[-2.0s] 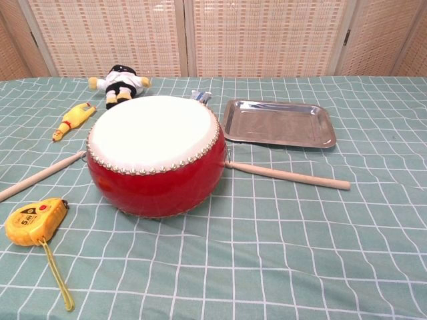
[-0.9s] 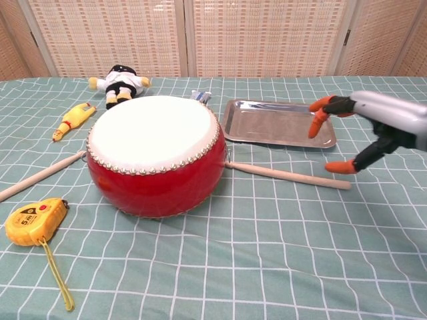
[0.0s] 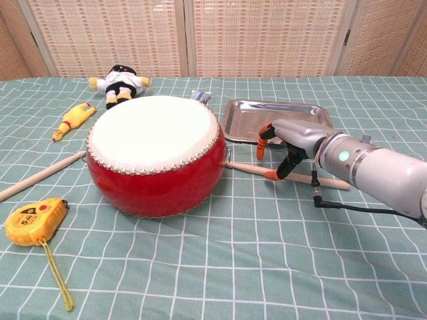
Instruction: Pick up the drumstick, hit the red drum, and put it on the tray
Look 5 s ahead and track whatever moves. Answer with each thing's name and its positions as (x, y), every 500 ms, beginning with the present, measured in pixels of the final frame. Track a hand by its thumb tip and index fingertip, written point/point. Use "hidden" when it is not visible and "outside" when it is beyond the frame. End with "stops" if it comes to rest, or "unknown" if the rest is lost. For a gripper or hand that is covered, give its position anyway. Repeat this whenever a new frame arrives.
wooden drumstick: (286, 175) (286, 175) (283, 164) (304, 146) (326, 119) (365, 121) (368, 131) (388, 139) (390, 140) (376, 138) (345, 143)
robot hand with orange fingertips: (266, 175)/(260, 159) (260, 179)/(256, 167) (262, 171)/(259, 162) (289, 143)/(288, 131) (326, 112)/(324, 102) (378, 102)/(370, 95) (375, 117)/(367, 110) (380, 127)/(367, 116) (367, 143)/(353, 131) (339, 166)/(336, 155) (322, 179)/(333, 172)

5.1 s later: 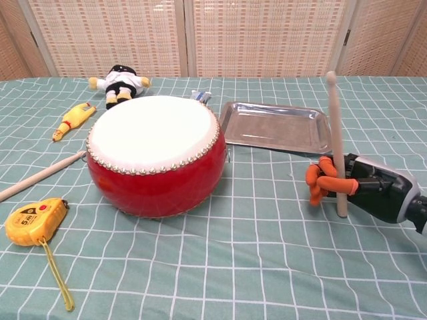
wooden drumstick: (338, 145) (342, 163) (359, 143) (342, 105) (280, 83) (245, 83) (233, 88) (243, 94) (249, 66) (252, 84) (251, 83)
robot hand with orange fingertips: (319, 181)/(333, 175) (313, 182)/(351, 178) (320, 163)/(368, 160) (309, 135)/(356, 124) (274, 119)/(304, 97) (251, 112)/(268, 92) (239, 116)/(254, 97) (248, 120)/(262, 103) (239, 99)/(267, 84) (246, 116)/(269, 99) (248, 113)/(268, 96)

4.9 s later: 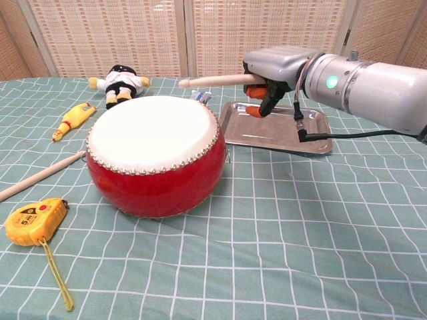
wooden drumstick: (250, 79) (254, 97) (250, 90) (243, 87) (242, 80) (243, 93) (259, 87) (292, 84) (277, 103) (275, 112) (266, 133)
robot hand with orange fingertips: (248, 110)/(268, 93) (251, 125)/(269, 109) (248, 118)/(266, 102) (238, 118)/(261, 102) (237, 111)/(260, 95) (239, 122)/(260, 106) (254, 116)/(274, 101) (282, 111)/(304, 99) (271, 121)/(280, 115) (274, 126)/(278, 111) (284, 133)/(272, 83)

